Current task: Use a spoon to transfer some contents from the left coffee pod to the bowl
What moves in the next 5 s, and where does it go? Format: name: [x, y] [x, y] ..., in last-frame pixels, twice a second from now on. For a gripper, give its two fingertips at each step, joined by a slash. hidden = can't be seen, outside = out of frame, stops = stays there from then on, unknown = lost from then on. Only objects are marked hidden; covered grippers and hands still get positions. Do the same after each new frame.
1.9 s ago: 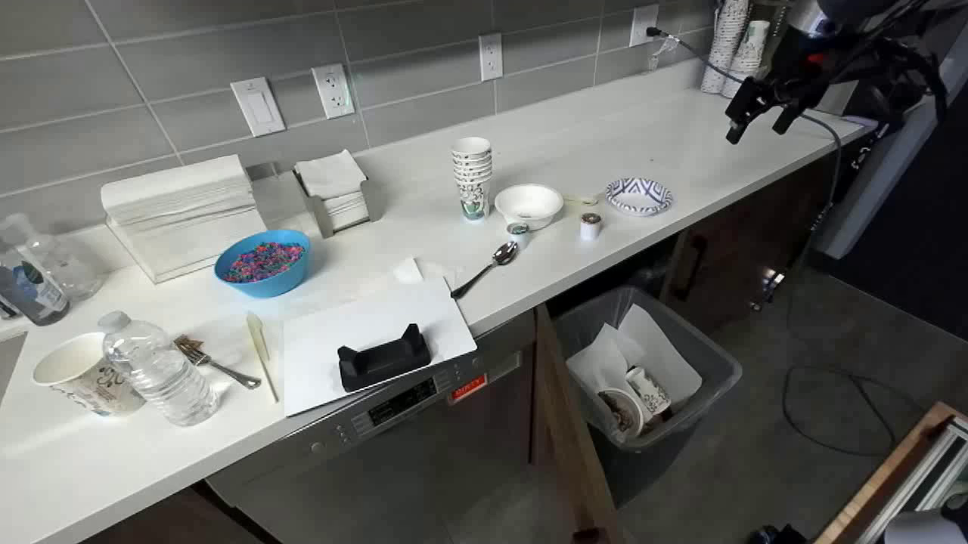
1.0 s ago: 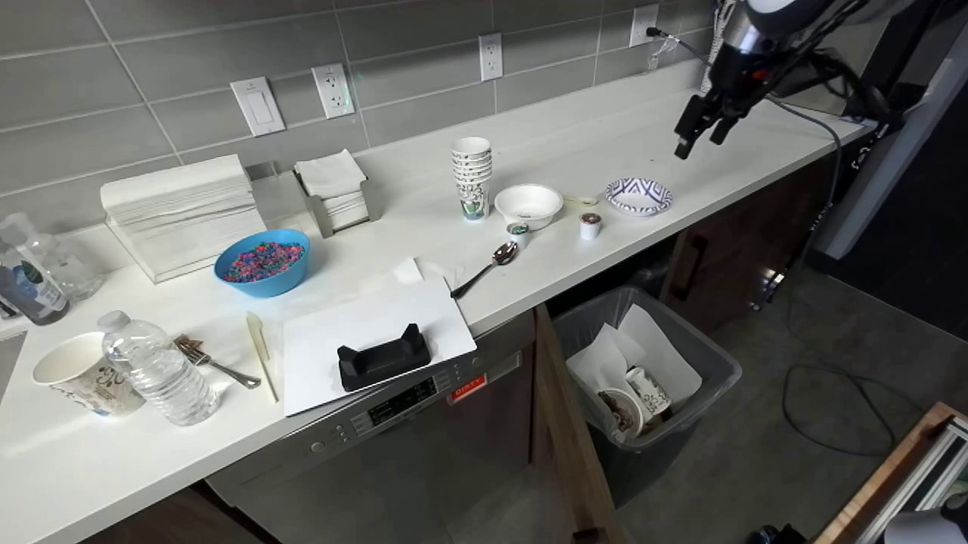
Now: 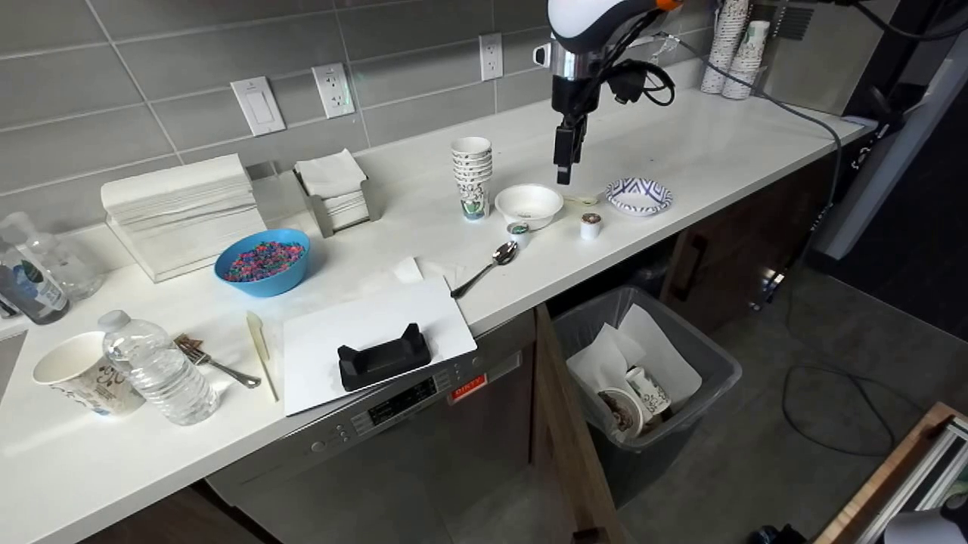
gripper: [575, 162]/[566, 182] [567, 167]/[566, 189] [536, 200]/[552, 223] [520, 220]/[549, 238] [511, 223]/[540, 242] [484, 234]/[510, 256] [471, 249]/[496, 271] [468, 252]/[486, 269] [471, 251]/[491, 269] [476, 258]/[489, 270] [481, 265]/[487, 271]

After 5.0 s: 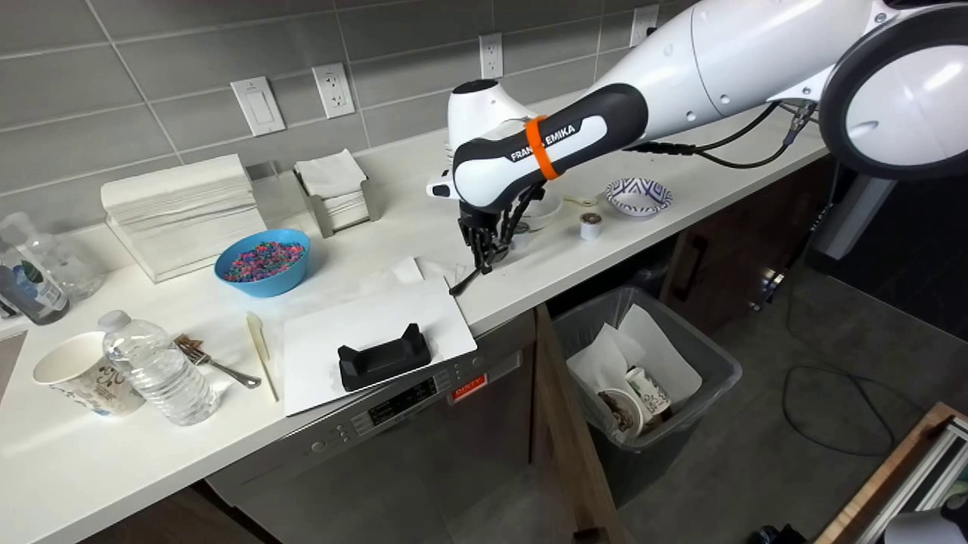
metal spoon: [482, 266] [482, 265] [477, 258] [470, 238] [462, 217] [457, 205] [462, 202] [472, 196] [480, 188] [486, 189] [488, 200]
gripper: [481, 265]/[487, 271] [482, 267]/[485, 270] [478, 261]/[480, 263] [470, 240]/[472, 243] [459, 217]/[462, 220] [455, 208]/[457, 211] [458, 204]/[460, 208] [467, 199]/[468, 203] [477, 189]/[478, 193] [482, 194]/[483, 198] [483, 204]/[484, 208]

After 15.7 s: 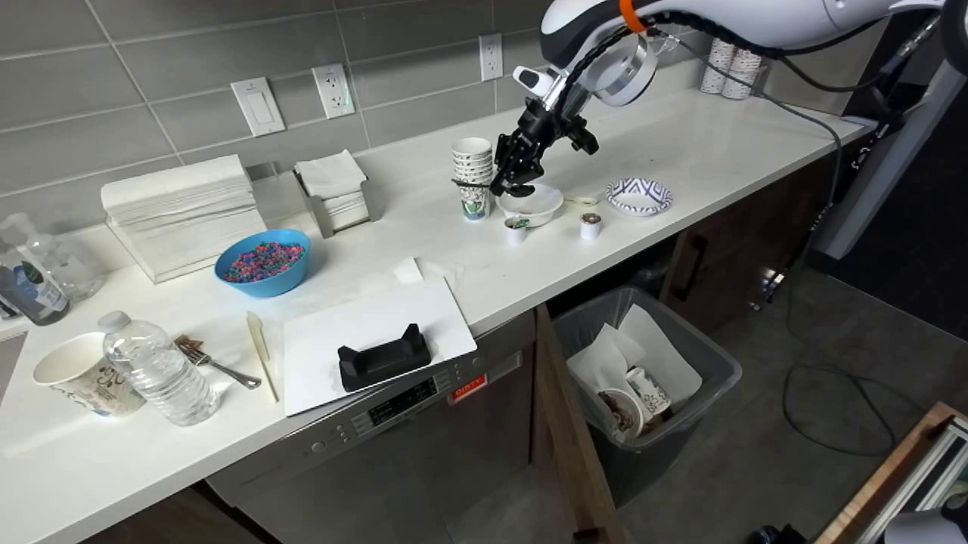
metal spoon: [496, 187] [500, 177] [507, 162] [507, 150] [504, 139] [502, 130] [501, 120] [504, 109] [509, 93] [518, 79] [525, 72]
gripper: [494, 192]/[496, 195] [499, 183]/[501, 186] [504, 169]/[506, 172] [501, 155]/[504, 158] [498, 143]/[500, 146] [499, 142]/[501, 145] [494, 128]/[496, 131] [498, 113]/[500, 116] [504, 100]/[506, 103] [513, 83]/[514, 87] [521, 76]/[522, 80]

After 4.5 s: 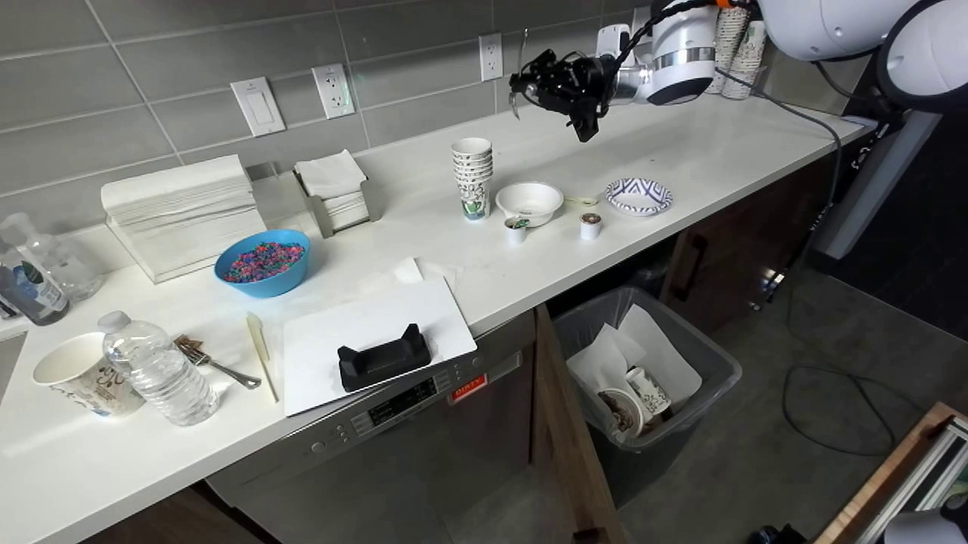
metal spoon: [517, 80] [525, 72] [521, 77] [513, 91] [519, 103] [560, 123] [602, 144] [614, 157] [619, 156] [605, 149] [584, 165]
gripper: [512, 85]/[513, 89] [520, 76]/[522, 80] [519, 78]/[521, 82] [502, 95]/[503, 98] [514, 105]/[515, 108] [558, 128]/[560, 130] [598, 148]/[599, 150] [611, 164]/[612, 165] [615, 162]/[616, 163] [600, 153]/[602, 155] [580, 169]/[582, 171]

